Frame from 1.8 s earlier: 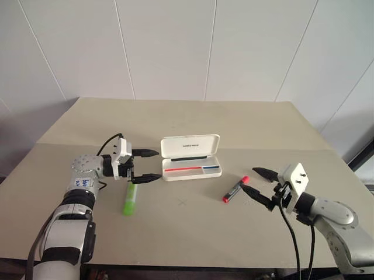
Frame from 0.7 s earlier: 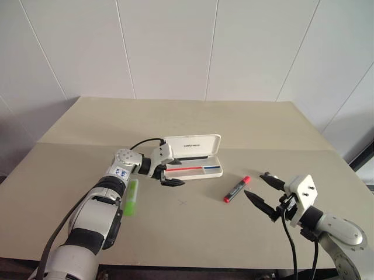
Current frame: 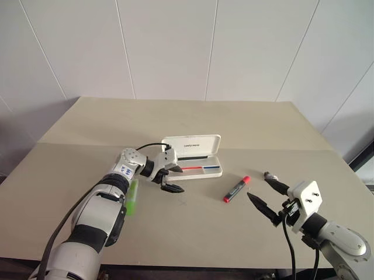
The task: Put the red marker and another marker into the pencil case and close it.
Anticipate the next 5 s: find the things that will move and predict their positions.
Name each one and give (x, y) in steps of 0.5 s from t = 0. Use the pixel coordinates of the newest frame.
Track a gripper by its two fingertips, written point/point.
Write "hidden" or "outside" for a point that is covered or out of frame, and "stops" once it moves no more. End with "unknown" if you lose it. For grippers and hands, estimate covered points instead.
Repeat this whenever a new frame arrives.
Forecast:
white pencil case: (191, 157) (191, 157) (188, 154) (180, 161) (181, 176) (185, 185) stops
left gripper: (183, 171)/(185, 191) (183, 173)/(185, 184) (180, 173)/(182, 177) (170, 182)/(172, 187) (168, 198)/(169, 203) (176, 205)/(175, 217) (178, 198)/(175, 225) (170, 187)/(168, 219) (165, 183)/(164, 215) (161, 180)/(159, 210) (156, 178)/(155, 209)
right gripper: (264, 179)/(247, 192) (266, 177)/(249, 191) (268, 174)/(251, 189) (265, 176)/(252, 193) (263, 178)/(254, 199) (263, 180)/(254, 200) (261, 181)/(251, 200) (254, 180)/(241, 192) (247, 182)/(236, 189) (241, 185)/(232, 185) (237, 186)/(229, 182)

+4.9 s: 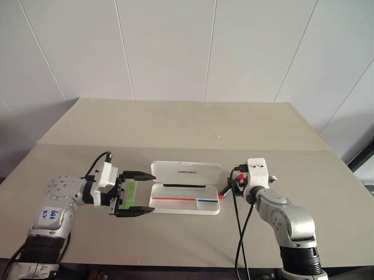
red and black marker: (232, 186) (241, 194) (250, 201) (257, 203) (258, 202) (234, 196) (202, 192) (190, 190) (182, 188) stops
small gray eraser: (271, 176) (273, 178) (277, 181) (281, 182) (282, 182) hidden (271, 176) stops
left gripper: (156, 178)/(155, 209) (154, 178)/(153, 209) (153, 178)/(152, 209) (154, 176)/(152, 208) (155, 175)/(153, 206) (152, 176)/(150, 205) (147, 178)/(145, 207) (146, 180)/(144, 209) (142, 178)/(145, 205) (128, 175)/(142, 193) (119, 177)/(141, 188)
right gripper: (236, 186)/(228, 182) (242, 186)/(233, 183) (249, 188)/(240, 187) (256, 191)/(246, 192) (251, 189)/(243, 193) (221, 186)/(217, 193) (189, 186)/(186, 198) (177, 181)/(174, 200) (184, 183)/(182, 207) (215, 187)/(216, 213) (232, 187)/(234, 213)

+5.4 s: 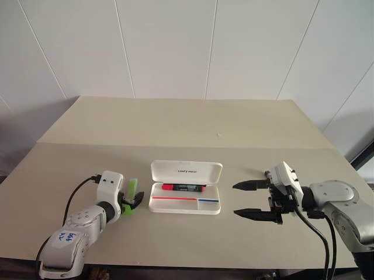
green highlighter: (130, 197) (124, 191) (121, 169) (145, 174) (175, 190) (175, 195) (175, 200) (175, 204) (176, 204) (176, 200) (175, 199)
left gripper: (122, 183)/(144, 192) (125, 184)/(133, 187) (122, 160)/(131, 164) (150, 167)/(155, 176) (181, 185)/(181, 198) (181, 185)/(181, 204) (181, 185)/(182, 209) (182, 185)/(183, 212) (185, 184)/(185, 209) (183, 180)/(185, 205) (183, 176)/(183, 201)
right gripper: (233, 187)/(234, 212) (234, 185)/(235, 209) (236, 181)/(236, 205) (243, 179)/(241, 204) (247, 179)/(244, 204) (247, 180)/(244, 205) stops

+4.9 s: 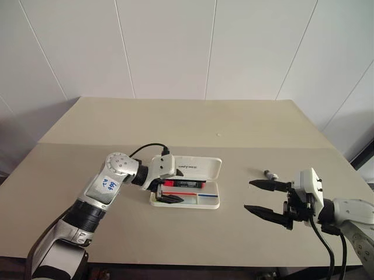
small gray eraser: (271, 176) (271, 176) (271, 176) (271, 176) (270, 176) (268, 175) (269, 176) (227, 188) (203, 193) (205, 198) (206, 199)
left gripper: (183, 176)/(184, 201) (180, 179)/(181, 202) (177, 181)/(176, 206) (172, 180)/(168, 209) (166, 178)/(159, 211) (162, 177)/(156, 211) (160, 175)/(155, 208) (151, 173)/(149, 204) (147, 174)/(145, 205) (146, 174)/(144, 206) (146, 167)/(145, 198)
right gripper: (249, 182)/(244, 206) (248, 181)/(243, 204) (255, 177)/(247, 197) (266, 169)/(253, 182) (273, 166)/(257, 174) (272, 169)/(258, 174) (269, 174)/(262, 177) (223, 185)/(221, 192) (199, 189)/(197, 198) (200, 190)/(199, 202) (207, 181)/(205, 202)

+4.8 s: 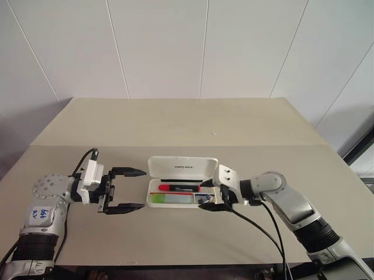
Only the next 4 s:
white pencil case: (186, 182) (186, 182) (186, 182) (186, 182) (186, 184) (186, 189) (186, 192) stops
left gripper: (147, 173)/(145, 205) (144, 158)/(145, 187) (145, 149)/(146, 165) (149, 147)/(150, 151) (157, 153)/(158, 155) (167, 167)/(168, 169) (175, 184)/(175, 186) (181, 185)/(179, 188) (176, 171)/(175, 173)
right gripper: (199, 185)/(198, 206) (218, 174)/(215, 196) (238, 168)/(233, 190) (249, 167)/(243, 188) (254, 168)/(248, 189) (258, 169)/(252, 191) (255, 167)/(250, 189) (255, 167)/(249, 188) (256, 169)/(250, 191)

